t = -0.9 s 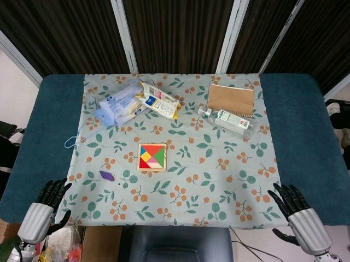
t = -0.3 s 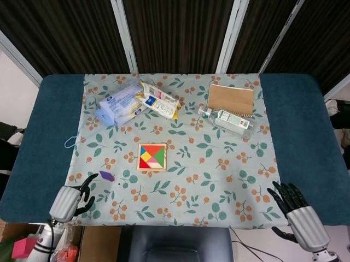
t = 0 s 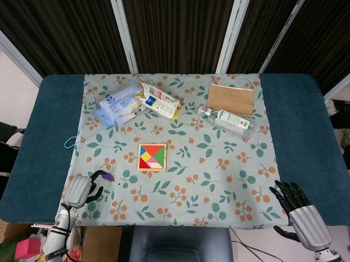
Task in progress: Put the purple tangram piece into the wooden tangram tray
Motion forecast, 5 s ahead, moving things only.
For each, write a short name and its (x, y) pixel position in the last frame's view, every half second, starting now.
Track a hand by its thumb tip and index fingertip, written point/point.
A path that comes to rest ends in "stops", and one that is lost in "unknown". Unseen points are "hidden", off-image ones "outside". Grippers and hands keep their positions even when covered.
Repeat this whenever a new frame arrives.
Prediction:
purple parallelogram tangram piece: (107, 176) (107, 176) (107, 176) (108, 176) (120, 171) (149, 166) (156, 164) (155, 163) (153, 164) stops
left robot hand: (102, 187)/(106, 173) (106, 181)/(109, 169) (103, 180)/(106, 170) (106, 180)/(108, 172) (118, 175)/(119, 168) (147, 170)/(147, 162) (154, 168)/(154, 160) (153, 167)/(152, 160) (151, 168)/(151, 160) (149, 169)/(150, 156) (143, 171)/(144, 160)

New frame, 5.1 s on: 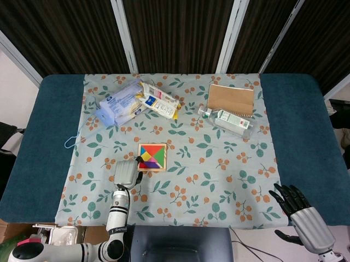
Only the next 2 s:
left robot hand: (142, 172)/(143, 162) (140, 174)/(141, 164) (144, 174)/(145, 164) (149, 176)/(150, 166) (136, 179)/(139, 161)

